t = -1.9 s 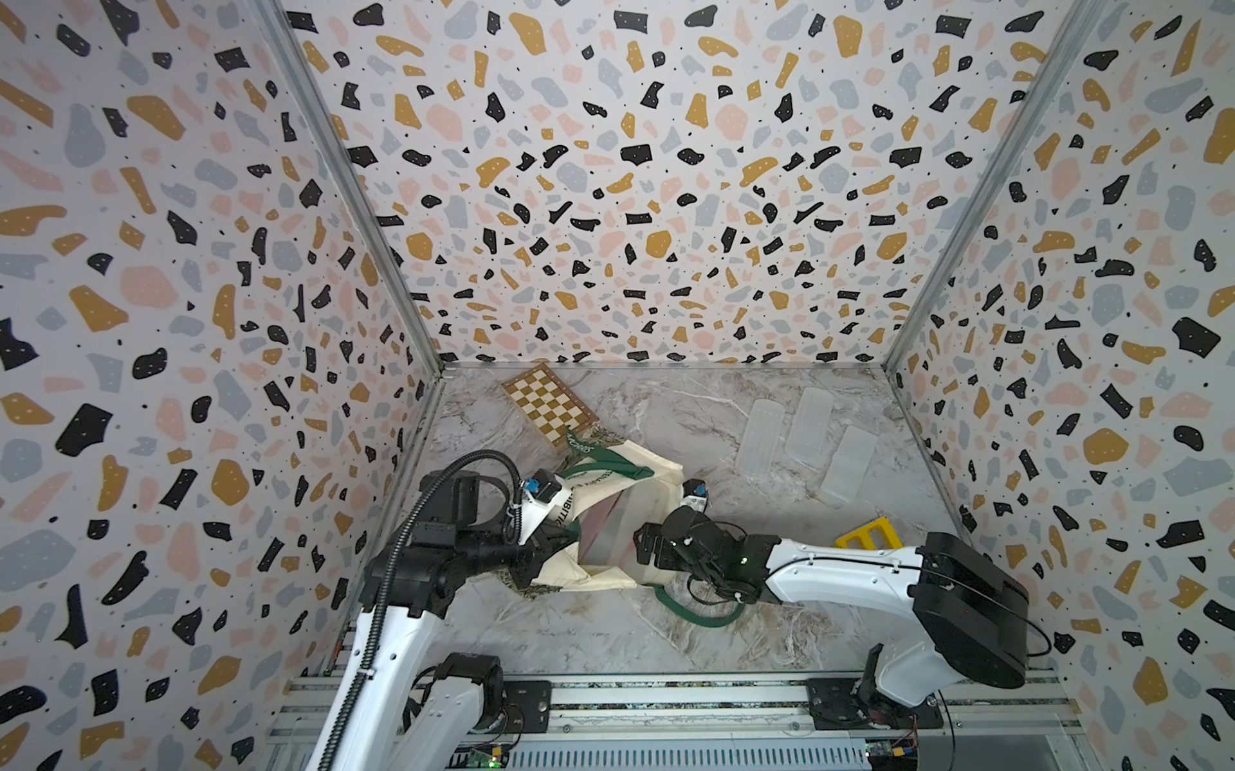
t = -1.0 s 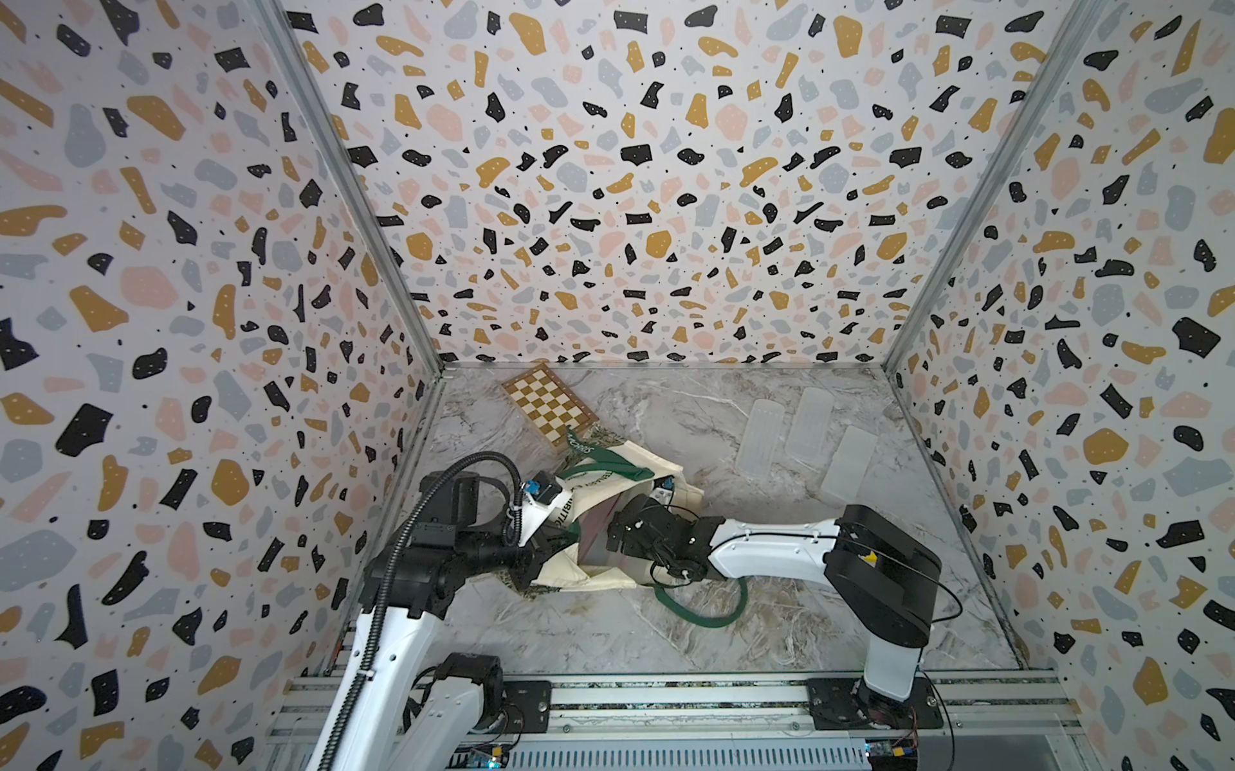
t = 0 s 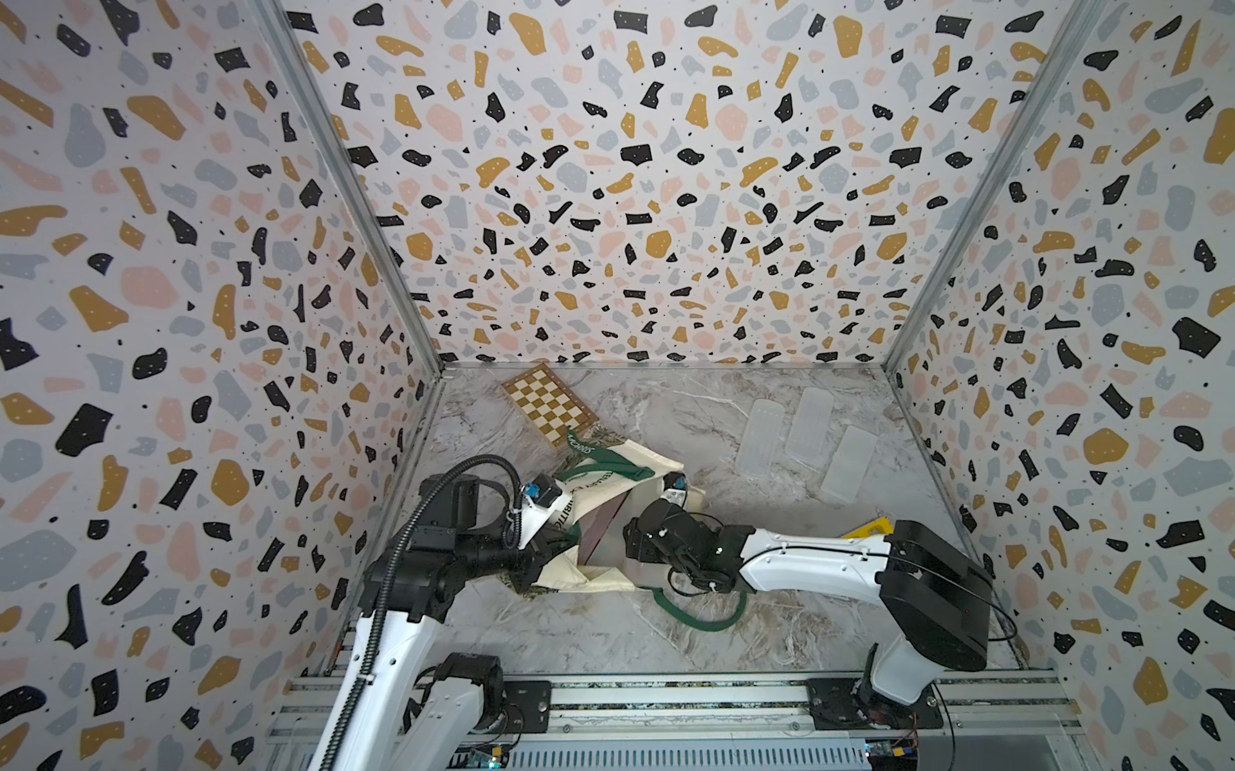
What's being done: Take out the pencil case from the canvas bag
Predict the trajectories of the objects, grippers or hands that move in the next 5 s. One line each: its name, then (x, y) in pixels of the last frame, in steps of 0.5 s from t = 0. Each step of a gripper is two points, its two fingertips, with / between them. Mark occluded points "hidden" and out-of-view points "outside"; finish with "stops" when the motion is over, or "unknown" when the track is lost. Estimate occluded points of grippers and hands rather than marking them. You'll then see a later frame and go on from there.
translucent white pencil case: (645, 530) (654, 536) (667, 535) (679, 534) (703, 518) (728, 482) (740, 455) (749, 432) (766, 412) (757, 411) (748, 410)
robot's right gripper: (625, 530)/(660, 533) (633, 536)/(667, 535) (643, 539)/(676, 536) (658, 537)/(689, 535) (681, 515)/(712, 517) (706, 483)/(737, 489) (716, 453)/(747, 460) (726, 429)/(757, 438) (744, 409)/(775, 420) (743, 408)/(773, 419) (730, 409)/(759, 420)

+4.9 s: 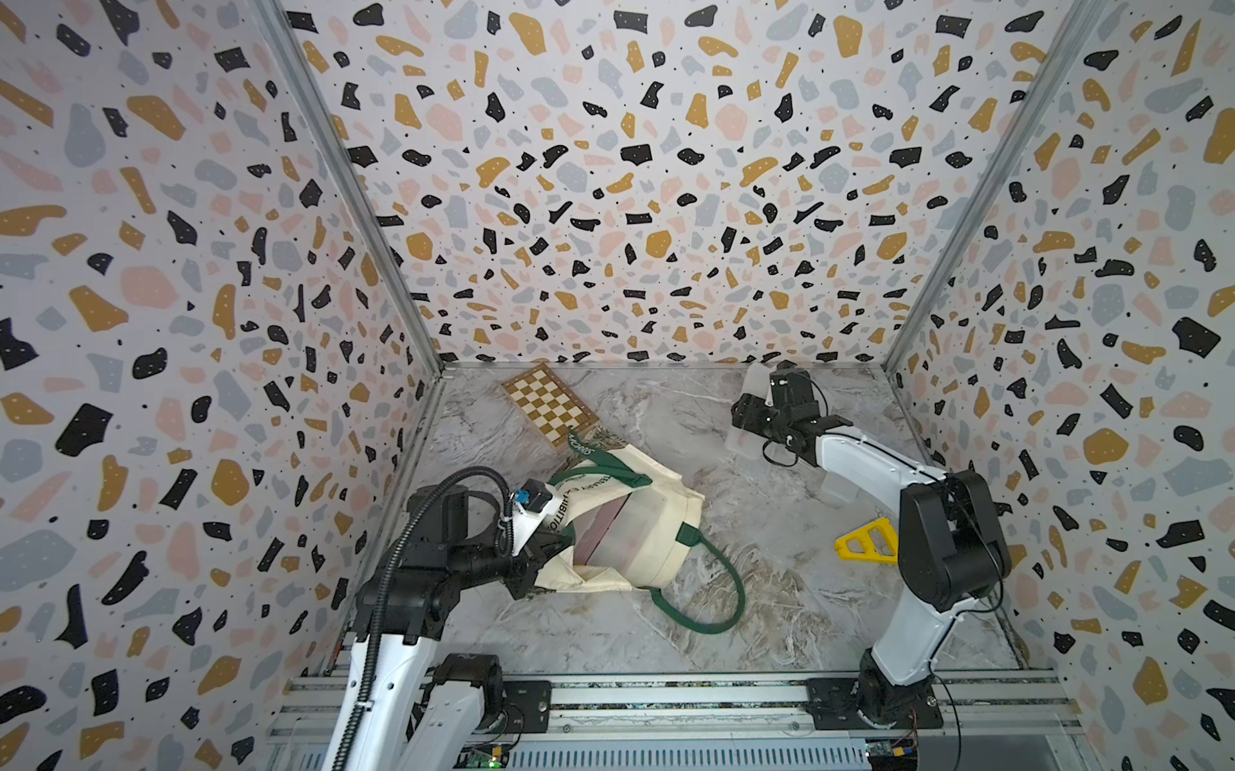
translucent white pencil case: (751, 411) (737, 407) (724, 403) stops
robot's right gripper: (734, 408)/(763, 418) (718, 402)/(745, 414) (707, 398)/(733, 410) (704, 386)/(735, 401) (703, 374)/(739, 391) (687, 419)/(727, 429) (697, 438)/(740, 442) (675, 474)/(718, 470) (663, 515)/(704, 503) (655, 546)/(695, 532) (642, 563)/(681, 553)

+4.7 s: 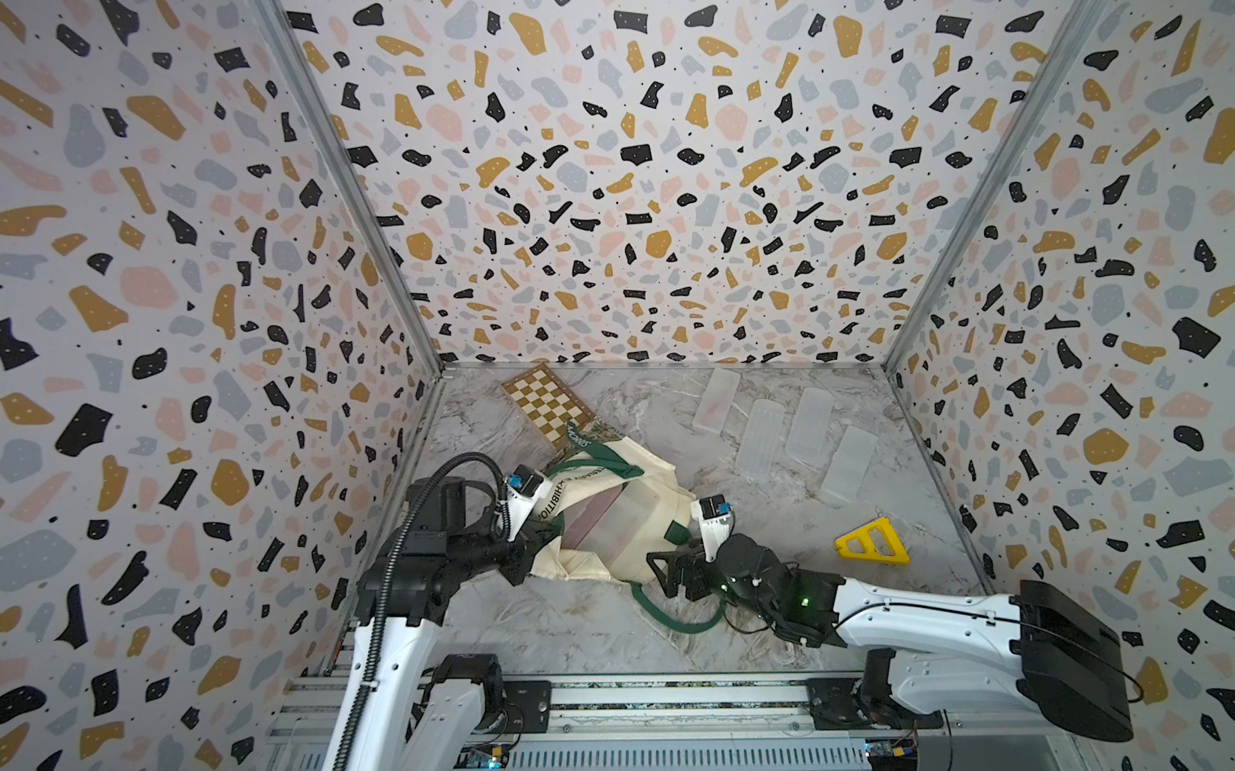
translucent white pencil case: (619, 520) (619, 520) (619, 520) (619, 520) (619, 520) (617, 521) (612, 523) (612, 524) (621, 527) (633, 528) (662, 518)
robot's right gripper: (649, 555)/(689, 543) (639, 565)/(678, 558) (618, 557)/(655, 558) (606, 548)/(640, 557) (600, 534)/(629, 548) (595, 526)/(617, 538) (601, 525)/(612, 529) (606, 526)/(618, 527) (616, 525)/(627, 524) (633, 532)/(644, 531) (663, 527)/(673, 526)

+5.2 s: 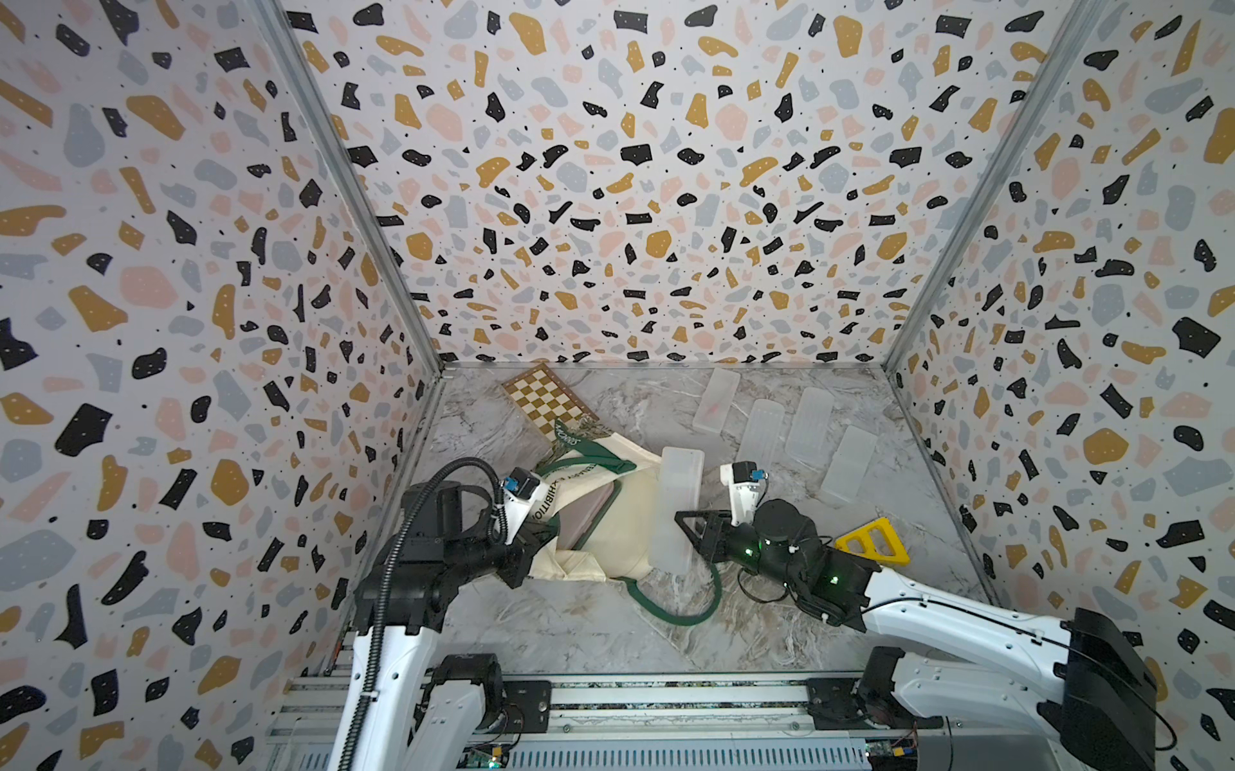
translucent white pencil case: (675, 511) (724, 500) (763, 499) (783, 508) stops
robot's left gripper: (556, 528)/(556, 528) (551, 497)/(551, 497) (549, 493)/(549, 493) (550, 500)/(550, 500) (549, 503)/(549, 503) (549, 504)/(549, 504) (548, 503)/(549, 503) (549, 502)/(549, 503) (551, 506)/(551, 506) (550, 493)/(550, 494) (546, 483)/(546, 483)
robot's right gripper: (677, 515)/(687, 515) (724, 502)/(733, 503) (765, 500)/(774, 505) (783, 510)/(792, 516) (789, 521)/(798, 528) (789, 519)/(798, 527) (784, 510)/(794, 518) (788, 509)/(809, 524) (771, 506)/(803, 525) (750, 507)/(787, 519) (701, 529)/(739, 523)

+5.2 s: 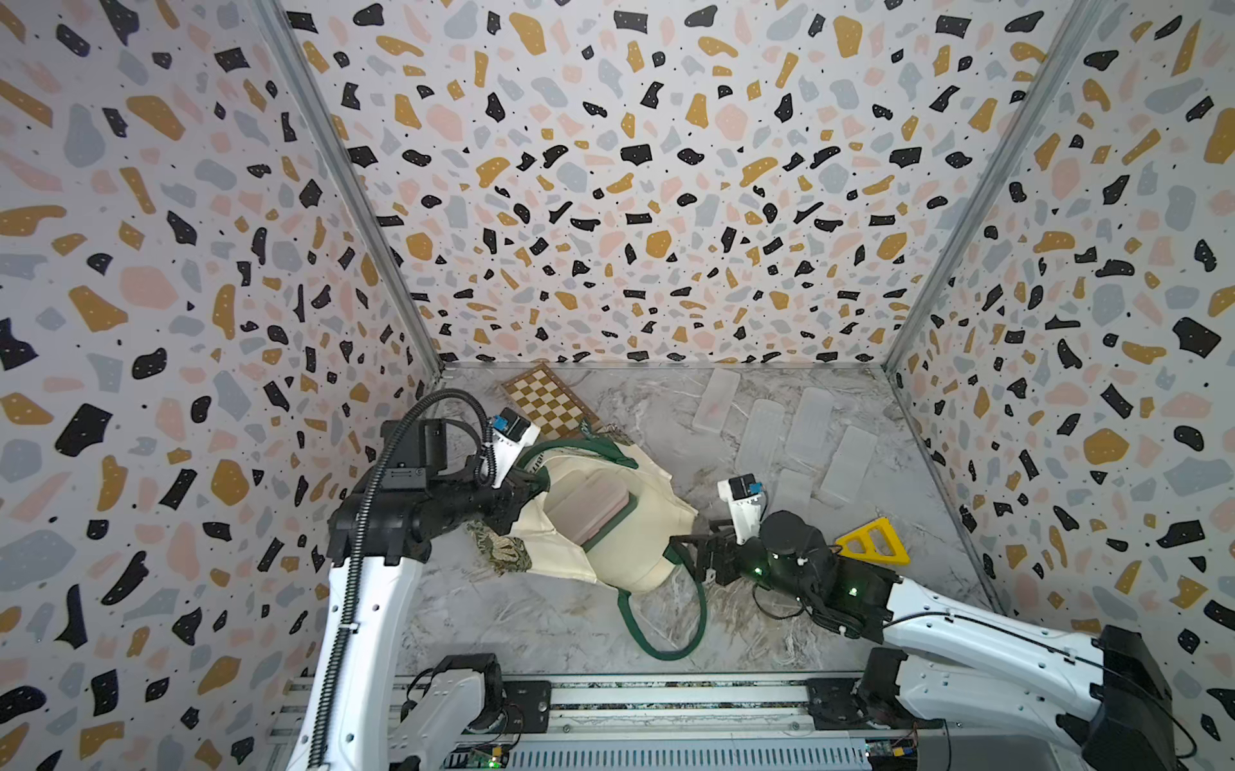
cream canvas bag with green handles: (600, 518) (600, 520) (604, 524) (609, 535) stops
translucent white pencil case: (587, 505) (587, 505) (587, 512) (592, 529) stops
pink pencil case: (592, 511) (591, 511) (590, 518) (594, 533) stops
robot's left gripper: (546, 481)/(547, 481) (547, 483)/(547, 483) (550, 494)/(550, 494) (555, 518)/(555, 518) (562, 533)/(562, 533) stops
robot's right gripper: (671, 540)/(710, 525) (613, 566)/(655, 541) (591, 586)/(634, 558) (579, 594)/(621, 567) (579, 576)/(622, 562) (581, 548)/(623, 548) (581, 531)/(614, 545) (575, 531)/(605, 544) (566, 528)/(596, 539) (565, 515)/(592, 528) (559, 509)/(586, 516)

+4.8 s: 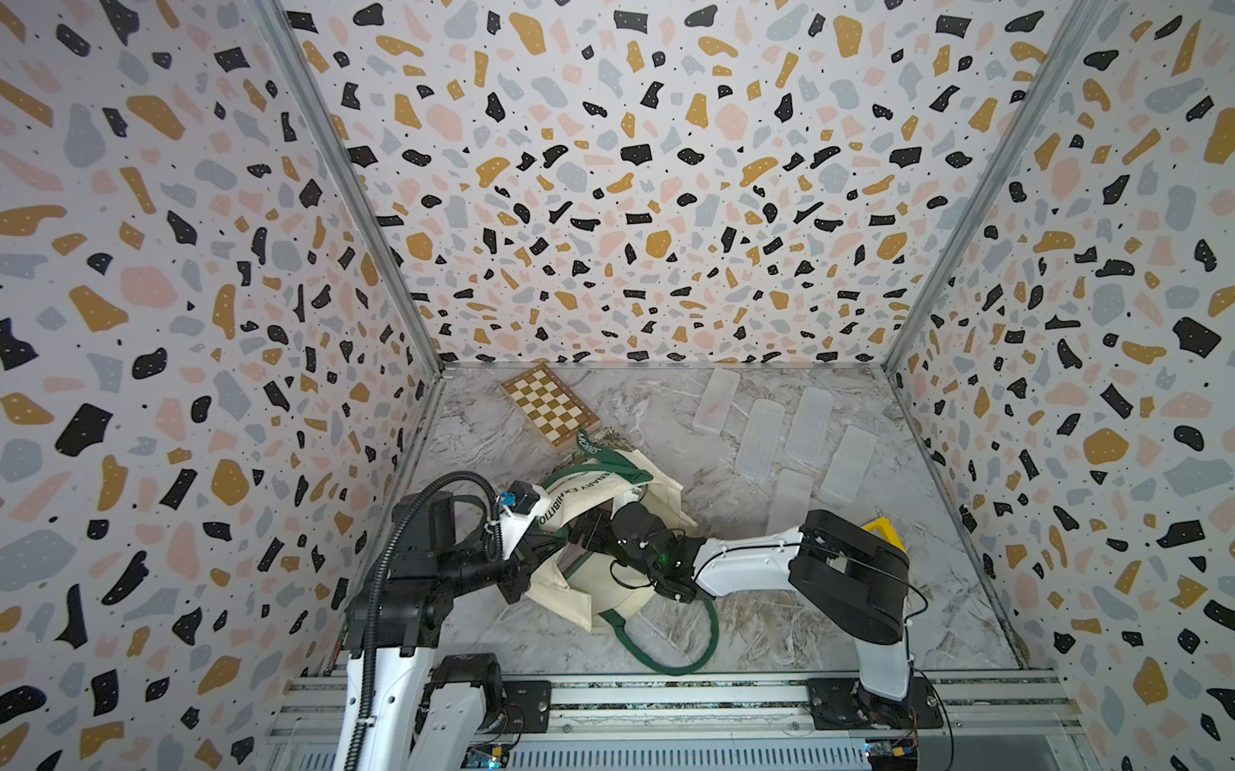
translucent white pencil case: (596, 536) (597, 538) (598, 540) (598, 540) (598, 540) (601, 540) (608, 544) (620, 551) (622, 553) (621, 550) (639, 538)
robot's right gripper: (559, 508)/(586, 516) (561, 518)/(588, 518) (581, 545)/(611, 550) (586, 553)/(614, 566) (586, 537)/(608, 552) (589, 533)/(603, 543) (598, 532)/(606, 536) (634, 559)/(647, 565) (627, 570)/(646, 577) (613, 562)/(621, 564) (626, 556)/(634, 556)

